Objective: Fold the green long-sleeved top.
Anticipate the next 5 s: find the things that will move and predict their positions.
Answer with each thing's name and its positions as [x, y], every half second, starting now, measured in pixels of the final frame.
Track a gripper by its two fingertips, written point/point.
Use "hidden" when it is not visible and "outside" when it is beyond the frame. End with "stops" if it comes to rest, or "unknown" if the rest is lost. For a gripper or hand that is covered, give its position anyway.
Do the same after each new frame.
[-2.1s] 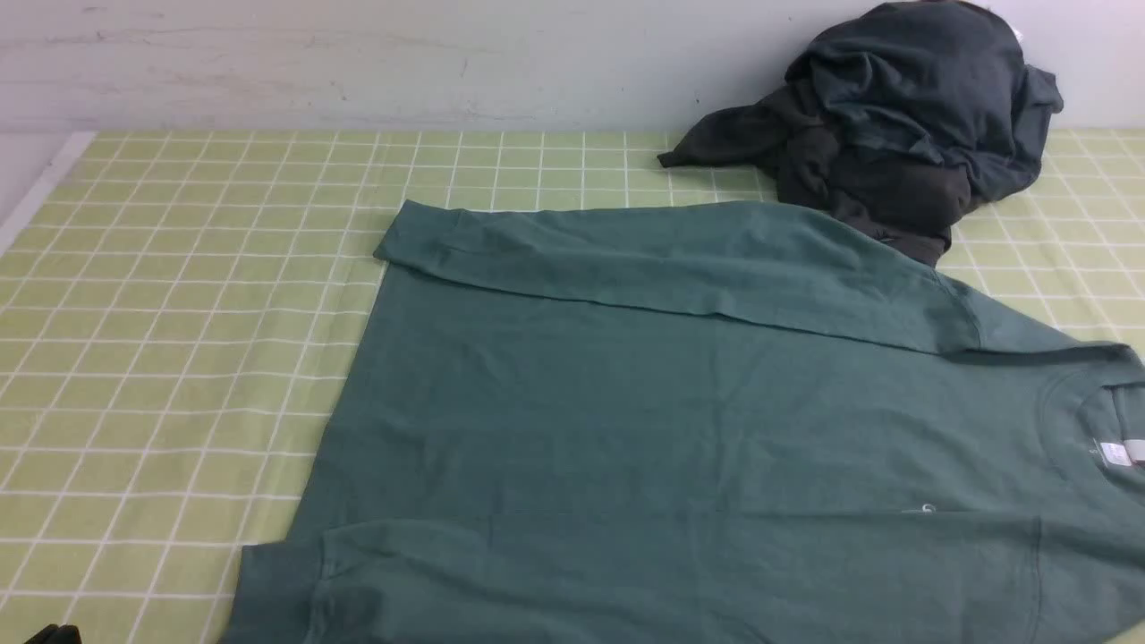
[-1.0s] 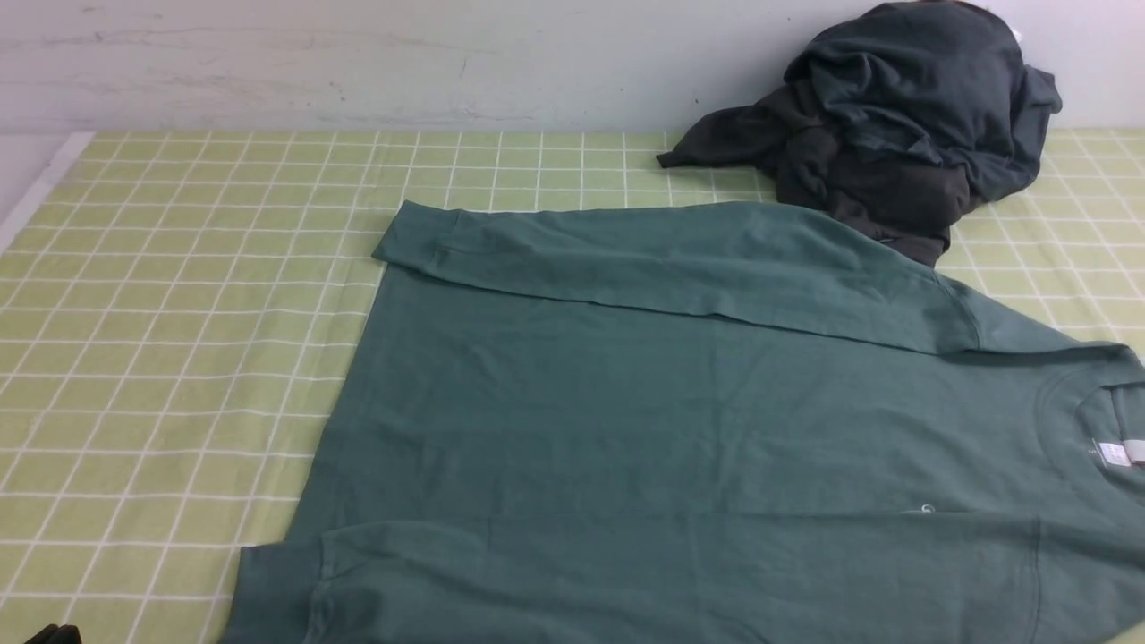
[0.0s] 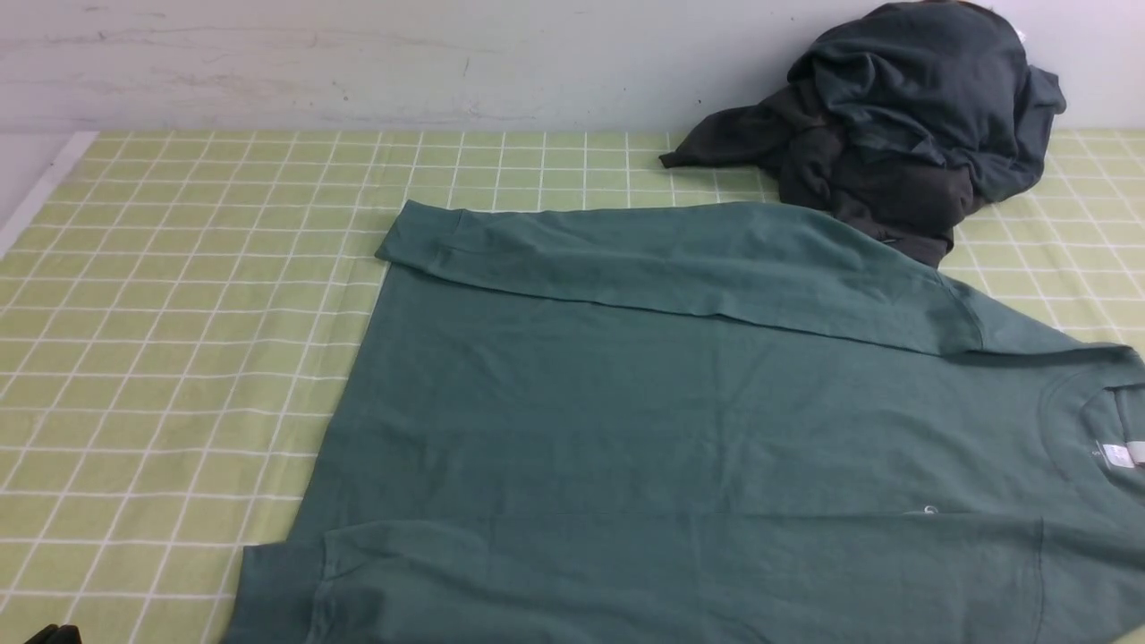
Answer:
robot's left gripper: outside outside outside [164, 471]/[169, 471] [211, 559]/[262, 558] [252, 536]/[253, 536] [277, 460]/[277, 460] [298, 205]/[298, 205] [359, 232]/[376, 234] [379, 246]/[409, 249] [411, 195]/[413, 195]
robot's right gripper: outside outside outside outside [993, 459]/[993, 459] [990, 449]/[990, 449] [991, 444]/[991, 444] [992, 442]/[992, 442] [989, 441]/[989, 441] [985, 440]/[985, 440] [966, 459]/[966, 459]

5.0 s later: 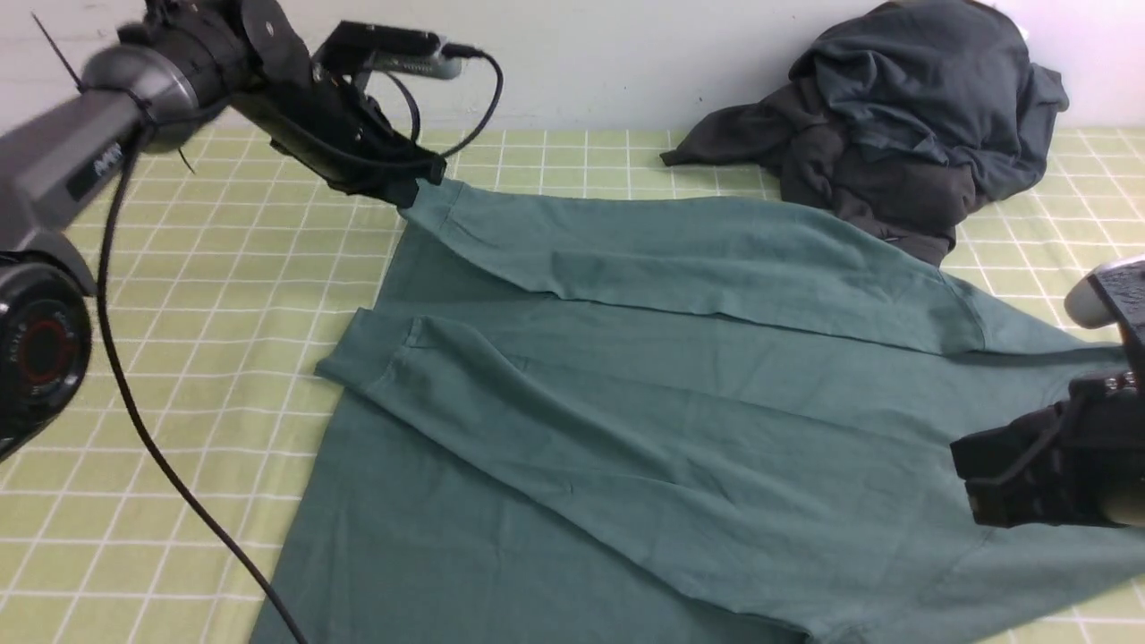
green long-sleeved top: [694, 438] [692, 449] [692, 453] [692, 453] [692, 453] [692, 453] [692, 453] [696, 451] [699, 449] [699, 448] [694, 396]
robot's left gripper: [411, 195]/[413, 195] [311, 339]/[314, 340] [252, 487]/[303, 508] outside outside outside outside [278, 636]/[278, 637] [286, 640]/[286, 641] outside [298, 525]/[298, 526]
robot's right gripper: [966, 459]/[966, 459] [974, 466]/[974, 466] [973, 490]/[973, 490] [949, 501]/[949, 501] [925, 528]/[925, 528] [922, 528]/[922, 528] [921, 526]/[921, 526] [913, 466]/[917, 455] [1038, 629]/[1024, 580] [1046, 614]/[1038, 592] [1060, 509]/[1061, 508]

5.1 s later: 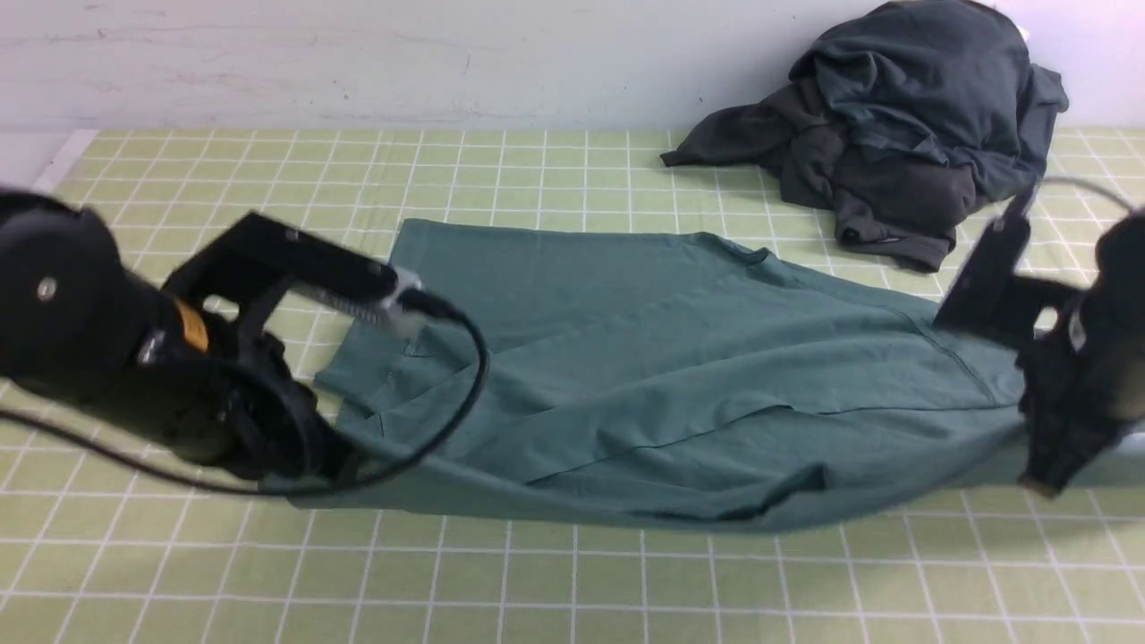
green long-sleeved top: [692, 383] [716, 301] [713, 312] [716, 315] [716, 310] [716, 310] [716, 310] [716, 310] [759, 305] [703, 308] [651, 317]
robot's left gripper: [302, 459]/[303, 459] [402, 155]/[403, 155] [333, 157]/[383, 158] [421, 207]/[432, 210] [444, 294]/[444, 294] [393, 256]/[393, 256] [341, 182]/[341, 182] [185, 123]/[186, 123] [60, 559]/[60, 559] [149, 551]/[149, 551] [154, 556]/[154, 557]
robot's right gripper: [1054, 442]/[1055, 440] [986, 217]/[987, 216] [938, 218]/[969, 203] [746, 293]/[746, 293] [783, 217]/[794, 217] [984, 326]/[997, 325] [1134, 340]/outside [1103, 377]/outside outside [677, 114]/[680, 114] [441, 236]/[472, 224]

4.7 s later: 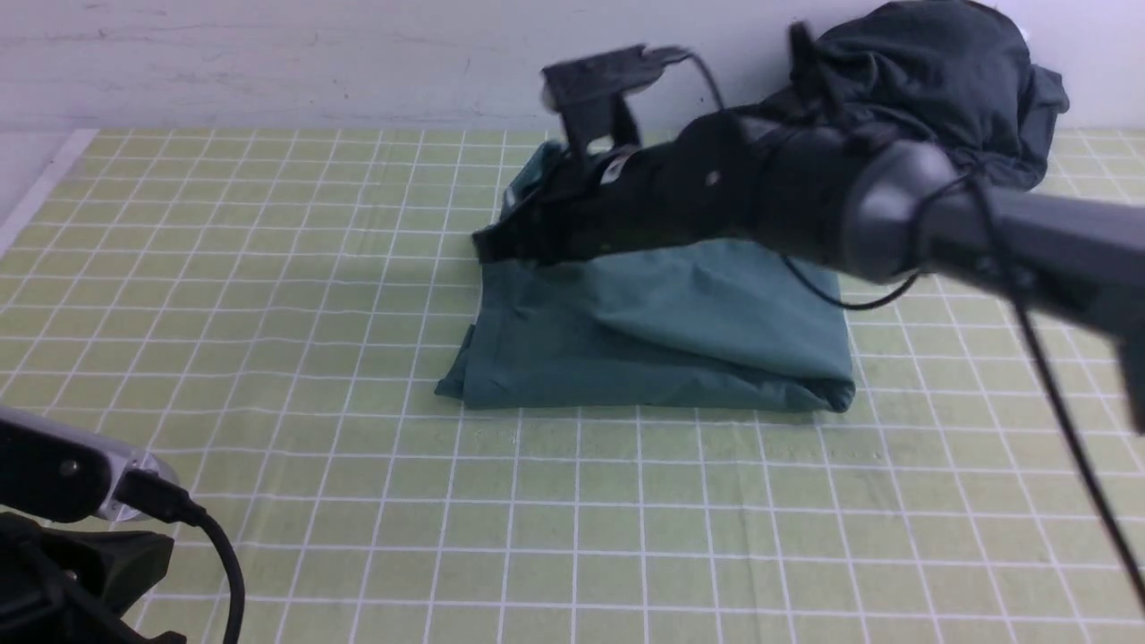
robot's left gripper: [151, 555]/[152, 555] [154, 554]/[154, 554] [160, 539]/[160, 539] [165, 542]/[166, 542] [166, 543]/[166, 543] [166, 543]/[167, 543] [167, 546]/[167, 546] [167, 546]/[167, 546] [167, 557]/[167, 558] [139, 609]/[139, 609] [31, 586]/[31, 586]
robot's right gripper: [507, 224]/[511, 222] [451, 236]/[483, 222] [463, 315]/[467, 314] outside [1013, 2]/outside [866, 585]/[869, 582] [999, 626]/[1002, 624] outside outside stops

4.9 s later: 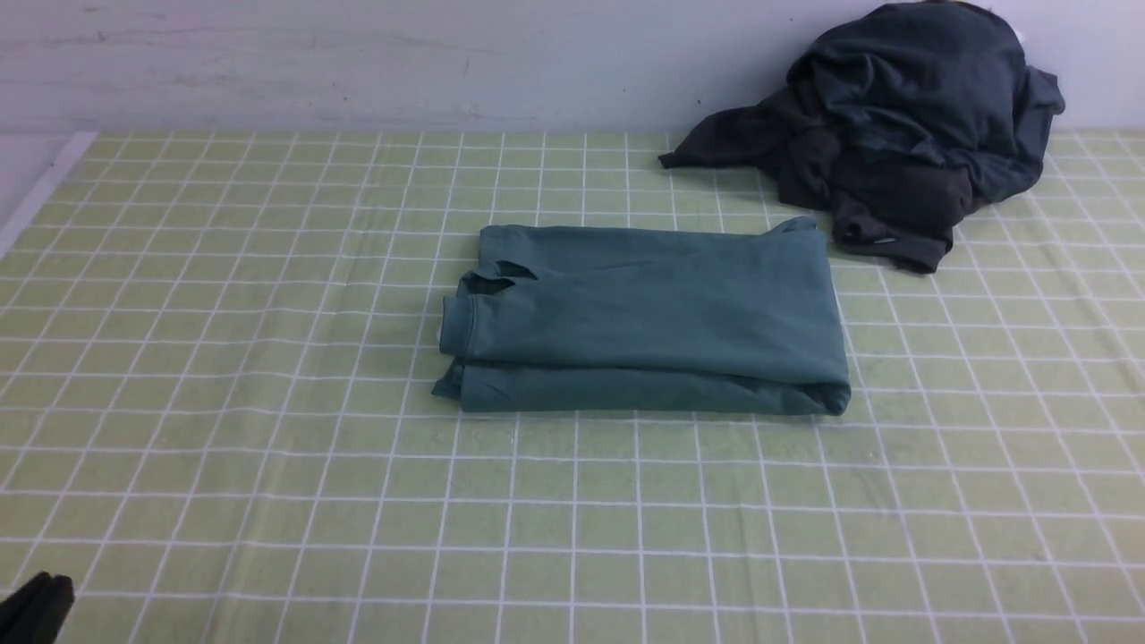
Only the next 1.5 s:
robot's left gripper: [59, 603]/[59, 603] outside stops

